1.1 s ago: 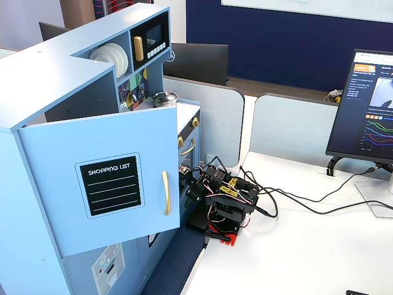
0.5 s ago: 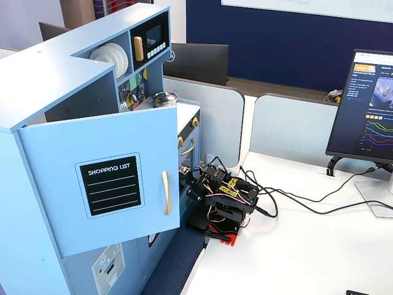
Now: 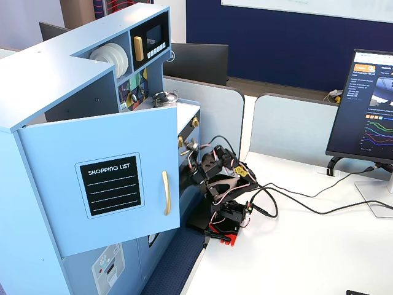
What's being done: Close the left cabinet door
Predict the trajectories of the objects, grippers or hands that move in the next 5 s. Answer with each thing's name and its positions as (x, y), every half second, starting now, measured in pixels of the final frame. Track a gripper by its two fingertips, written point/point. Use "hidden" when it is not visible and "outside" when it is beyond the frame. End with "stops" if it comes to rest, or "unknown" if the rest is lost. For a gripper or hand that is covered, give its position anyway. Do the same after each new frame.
light blue cabinet door with shopping list panel: (106, 179) (106, 179) (106, 179) (106, 179) (99, 173) (89, 167) (80, 160) stops
black robot gripper: (171, 194)/(174, 198) (179, 179)/(185, 181) (182, 197)/(189, 200) (186, 215)/(193, 219) (168, 202)/(173, 208) (144, 182)/(148, 189) (120, 161)/(122, 170) (125, 162)/(126, 170) (145, 168)/(147, 174) (163, 181)/(166, 185) (176, 197)/(178, 199)

